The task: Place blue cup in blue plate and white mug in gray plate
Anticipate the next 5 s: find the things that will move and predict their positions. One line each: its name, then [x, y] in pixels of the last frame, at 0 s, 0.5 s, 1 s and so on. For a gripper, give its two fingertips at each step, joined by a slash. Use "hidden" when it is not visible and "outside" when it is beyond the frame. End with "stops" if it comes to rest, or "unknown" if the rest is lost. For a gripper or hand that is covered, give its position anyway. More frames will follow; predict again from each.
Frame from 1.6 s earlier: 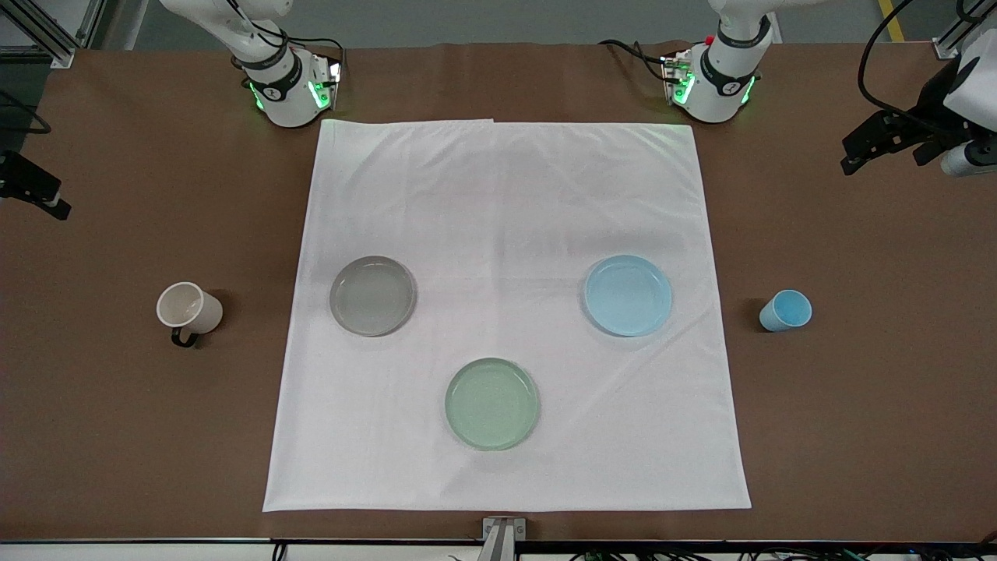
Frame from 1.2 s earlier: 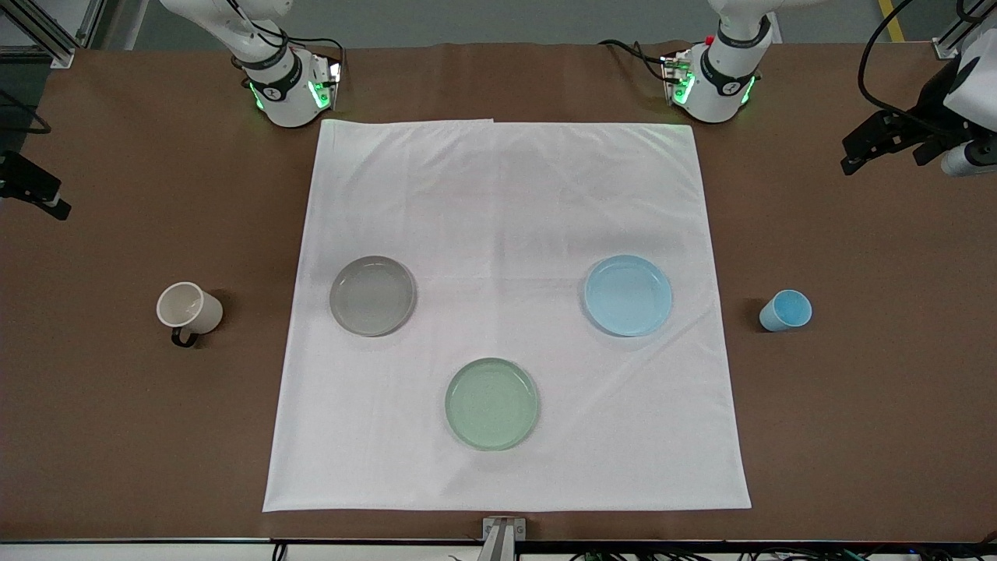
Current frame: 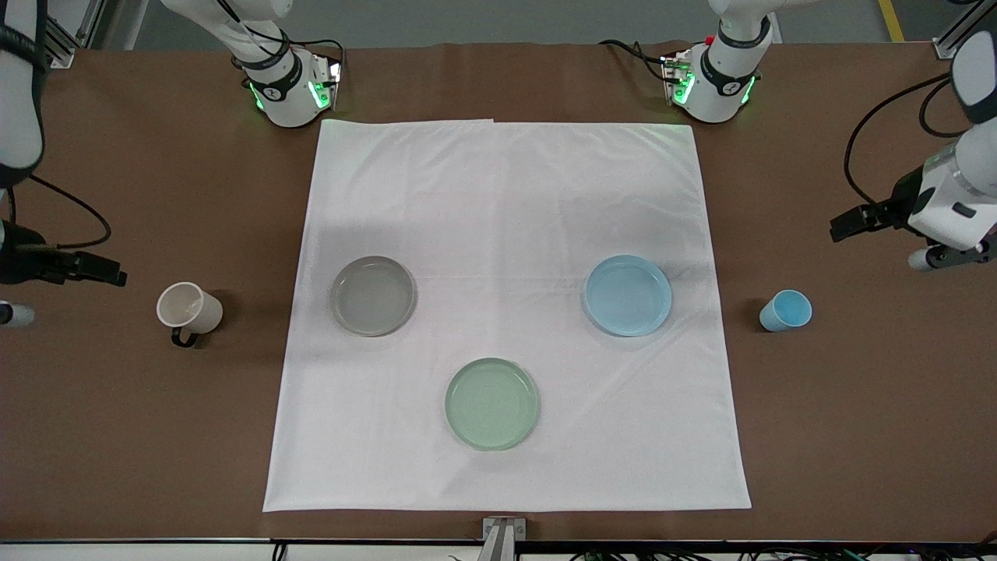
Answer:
blue cup: [785, 310] [785, 310] [785, 310] [782, 309] [768, 305] [694, 293] [643, 294] [621, 295] stops
white mug with black handle: [189, 310] [189, 310] [189, 310] [189, 310] [189, 310] [189, 310] [185, 310] [195, 298] [267, 292] [349, 295] [361, 296]
robot's left gripper: [835, 236]/[890, 224] [799, 287]/[842, 276] [791, 301]/[824, 293] [795, 304]/[805, 302] [785, 303]/[786, 303] [709, 287]/[711, 287] [649, 288]/[651, 287] [632, 292]/[635, 290] [621, 302]/[646, 289] [659, 308]/[705, 290] [772, 307]/[830, 299]
robot's right gripper: [66, 278]/[122, 279] [107, 339]/[155, 338] [144, 354]/[186, 353] [166, 343]/[197, 343] [170, 341]/[192, 341] [171, 342]/[188, 342] [175, 342]/[184, 342] [171, 332]/[180, 332] [284, 317]/[294, 318] [340, 332]/[348, 333] [350, 328]/[359, 329]

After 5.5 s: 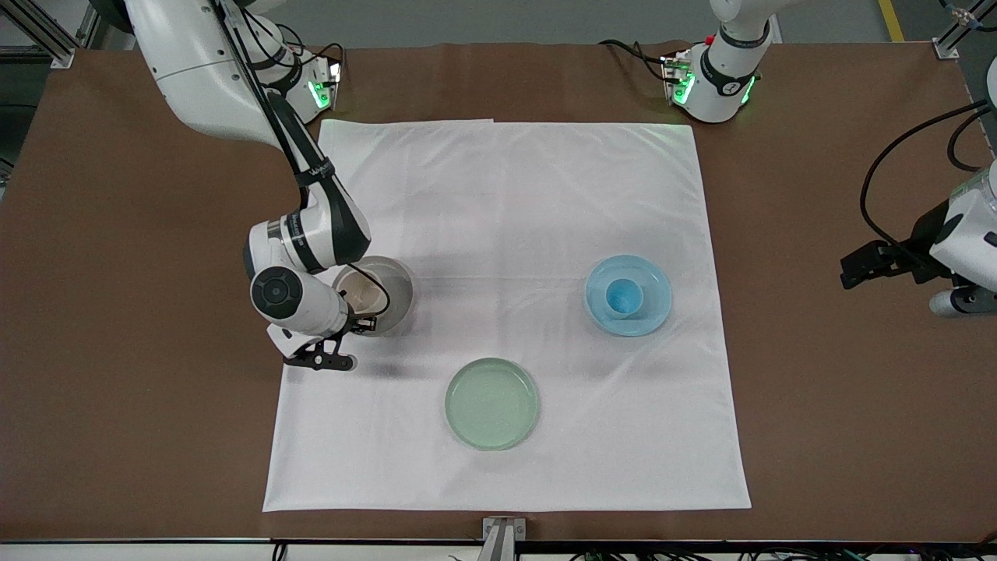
robot's left gripper: [846, 282]/[911, 277] [863, 225]/[936, 221] [845, 183]/[912, 178] [845, 166]/[912, 159] [836, 166]/[903, 159] [830, 170]/[896, 164] stops
robot's right gripper: [351, 327]/[361, 328] [309, 300]/[345, 304] [156, 232]/[206, 237] [95, 235]/[148, 237] [47, 237]/[112, 236] [19, 234]/[88, 234] [13, 233]/[83, 233] stops

